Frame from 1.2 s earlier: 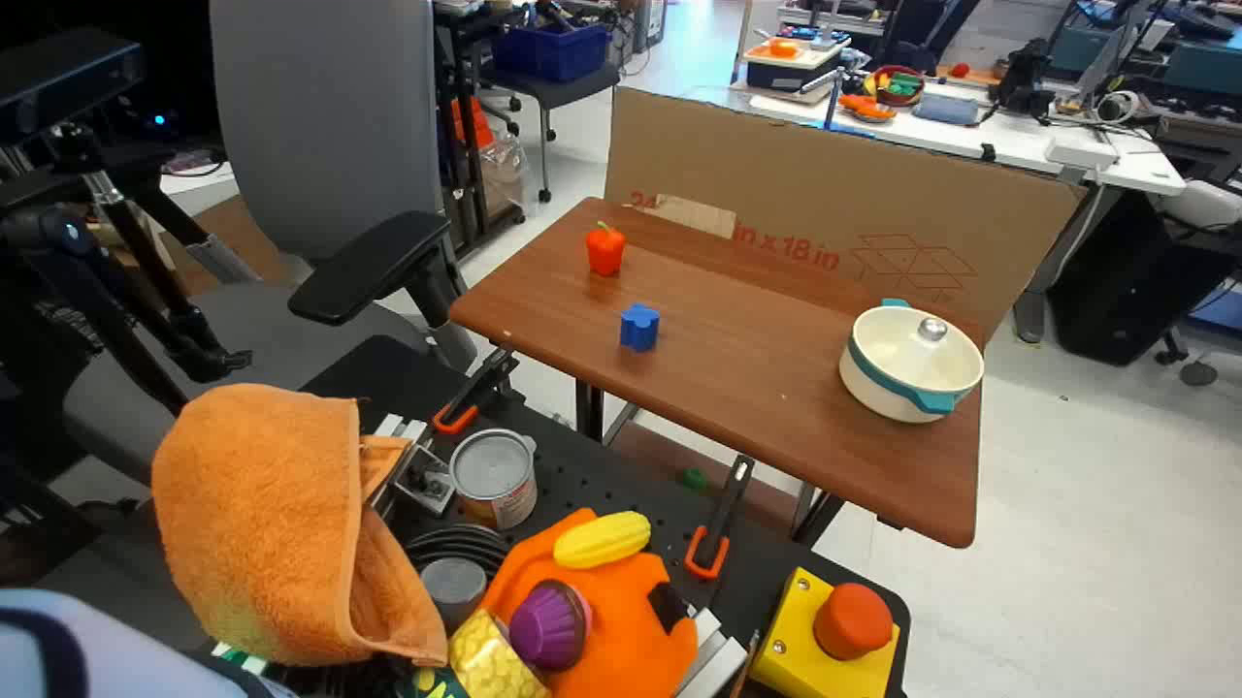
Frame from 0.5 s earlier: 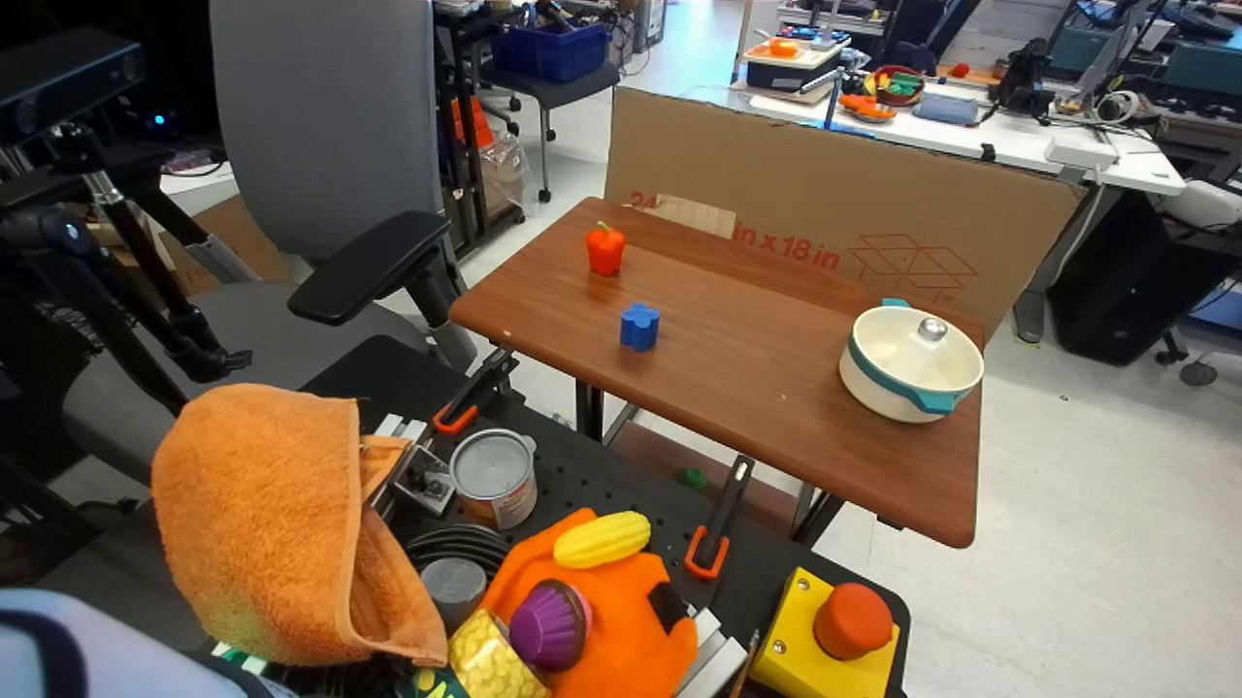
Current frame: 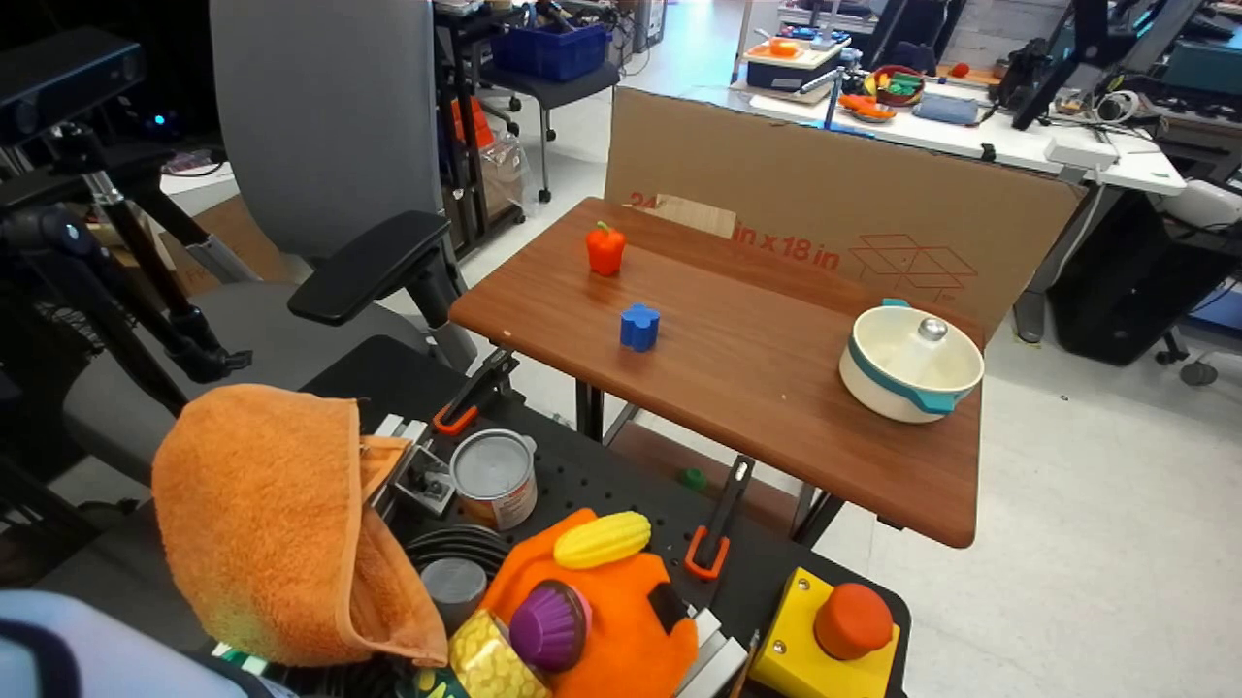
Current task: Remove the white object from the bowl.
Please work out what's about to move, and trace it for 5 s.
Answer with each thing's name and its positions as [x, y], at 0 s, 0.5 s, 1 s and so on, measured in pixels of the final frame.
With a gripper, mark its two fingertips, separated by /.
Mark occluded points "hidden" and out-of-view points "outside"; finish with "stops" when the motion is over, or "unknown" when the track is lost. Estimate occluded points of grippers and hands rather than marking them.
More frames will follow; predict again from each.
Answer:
white salt shaker with silver cap: [918, 351] [918, 351] [918, 351] [918, 351] [918, 351] [917, 351] [906, 347] [910, 300] [858, 208] [763, 252] [737, 278]
gripper: [1017, 123]/[877, 68] [1042, 203]/[926, 156] [1023, 271]/[923, 228] [1011, 311]/[918, 272] [1006, 337]/[914, 304] [965, 341]/[886, 313] [932, 341]/[902, 329] [959, 286]/[928, 272] [885, 189]/[857, 180] [780, 236]/[756, 229] [754, 269]/[732, 261]

